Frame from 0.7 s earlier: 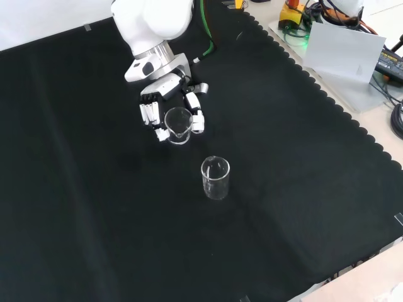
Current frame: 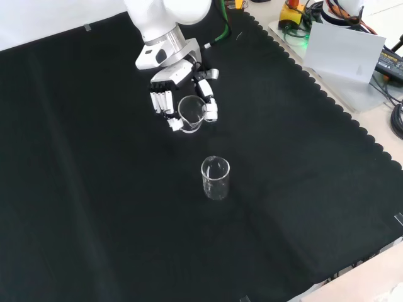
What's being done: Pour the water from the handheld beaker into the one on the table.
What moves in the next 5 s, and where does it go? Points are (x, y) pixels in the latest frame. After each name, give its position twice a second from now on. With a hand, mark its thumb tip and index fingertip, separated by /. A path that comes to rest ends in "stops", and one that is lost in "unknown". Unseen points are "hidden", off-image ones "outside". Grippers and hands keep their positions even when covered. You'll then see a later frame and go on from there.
clear glass beaker: (191, 115) (199, 118) (201, 126) (202, 137) (204, 140) (207, 140) (210, 138) (213, 138) (214, 139) stops
white five-fingered robot hand: (210, 119)/(178, 128) (218, 122)/(186, 133) (219, 129)/(187, 143) (219, 140)/(188, 155) (221, 143)/(191, 158) (224, 141)/(194, 158) (227, 139)/(196, 156) (229, 139)/(199, 157) stops

